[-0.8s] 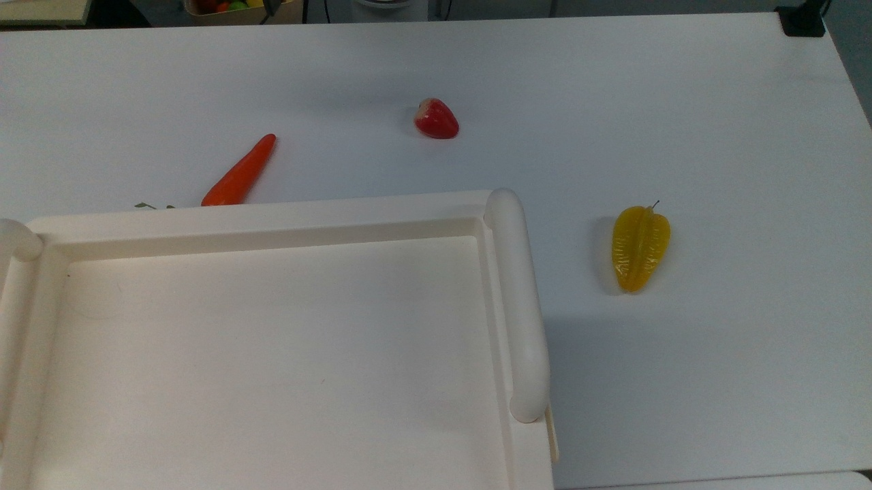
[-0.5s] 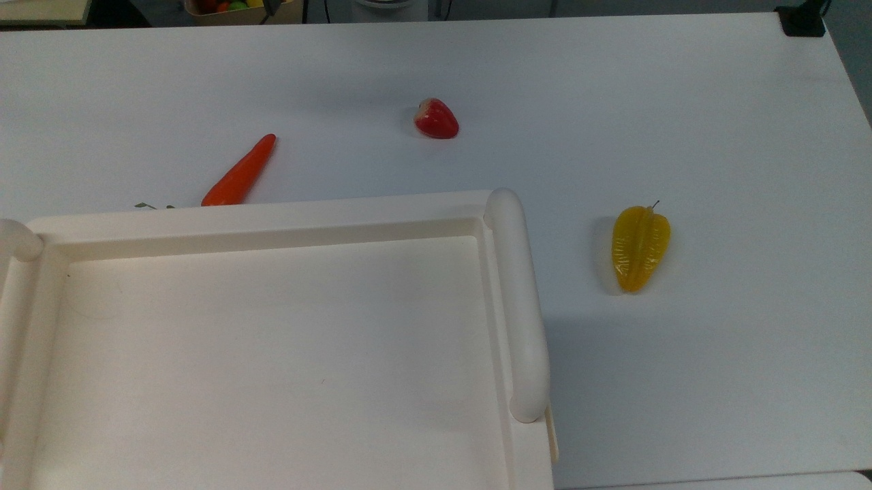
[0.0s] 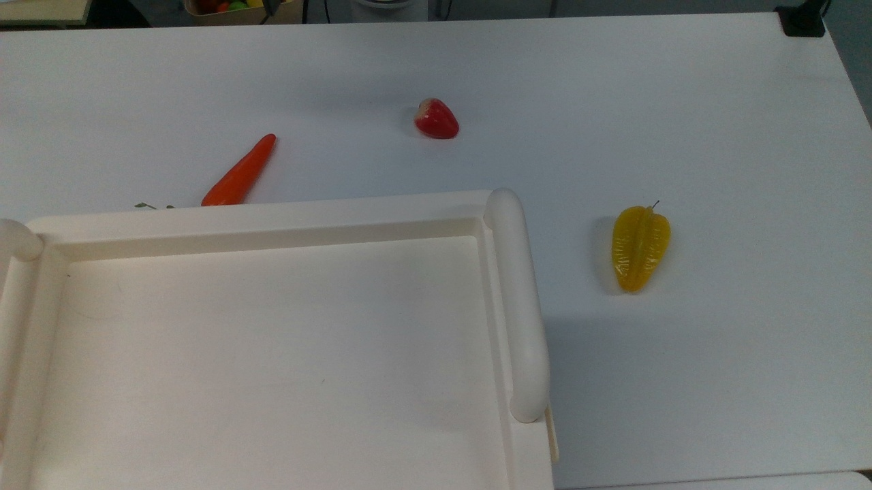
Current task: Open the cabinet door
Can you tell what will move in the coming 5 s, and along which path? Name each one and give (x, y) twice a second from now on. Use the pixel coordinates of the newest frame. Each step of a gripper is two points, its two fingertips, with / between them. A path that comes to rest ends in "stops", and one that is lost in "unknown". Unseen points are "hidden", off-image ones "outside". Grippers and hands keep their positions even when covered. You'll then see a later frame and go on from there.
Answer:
gripper: outside/(277, 13) outside/(277, 13) outside/(272, 11) outside/(274, 10) (224, 9)/(294, 15) (203, 34)/(278, 33) (214, 51)/(298, 46) (238, 122)/(330, 118) (332, 158)/(425, 147) (372, 217)/(454, 214) (380, 223)/(450, 221)

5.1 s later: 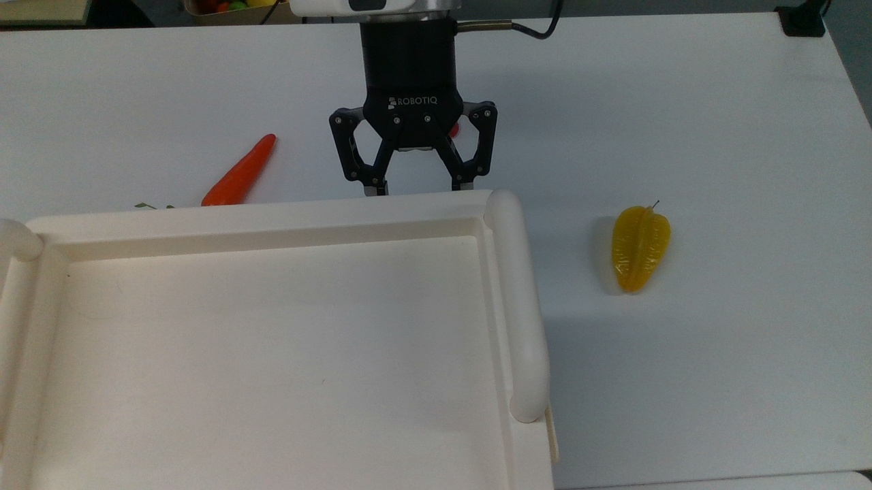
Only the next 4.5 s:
white cabinet door: hidden hidden hidden hidden hidden hidden (269, 206) (222, 173) (179, 162) (153, 162)
gripper: (389, 225)/(456, 224) (397, 240)/(457, 238) (407, 258)/(447, 257) (422, 259)/(436, 259) (422, 258)/(436, 258) (413, 216)/(427, 216) (360, 133)/(375, 133) (250, 51)/(315, 63) (230, 9)/(303, 25) (237, 12)/(309, 27)

